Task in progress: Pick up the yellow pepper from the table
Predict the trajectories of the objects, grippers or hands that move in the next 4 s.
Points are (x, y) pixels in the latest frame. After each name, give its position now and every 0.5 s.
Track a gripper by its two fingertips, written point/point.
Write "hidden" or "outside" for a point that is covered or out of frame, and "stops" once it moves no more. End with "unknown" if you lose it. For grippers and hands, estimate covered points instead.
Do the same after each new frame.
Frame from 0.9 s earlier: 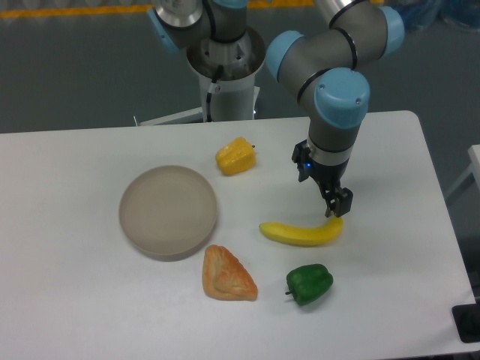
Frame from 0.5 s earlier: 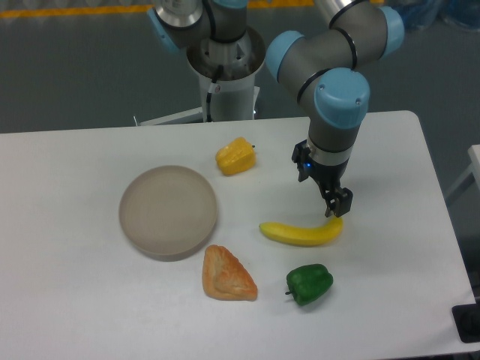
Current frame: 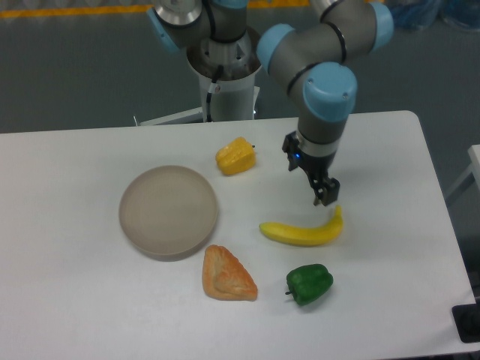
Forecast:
yellow pepper: (235, 157) (235, 157) (235, 157) (235, 157) (234, 158) (241, 162) (276, 168) (307, 192) (318, 204)
gripper: (319, 202)/(295, 171) (264, 152)/(244, 123) (237, 150)/(216, 123) (240, 161)/(219, 135) (245, 166)/(224, 140) (243, 165)/(236, 156) (286, 165)/(277, 156) (318, 192)/(308, 184) (328, 208)/(319, 199)

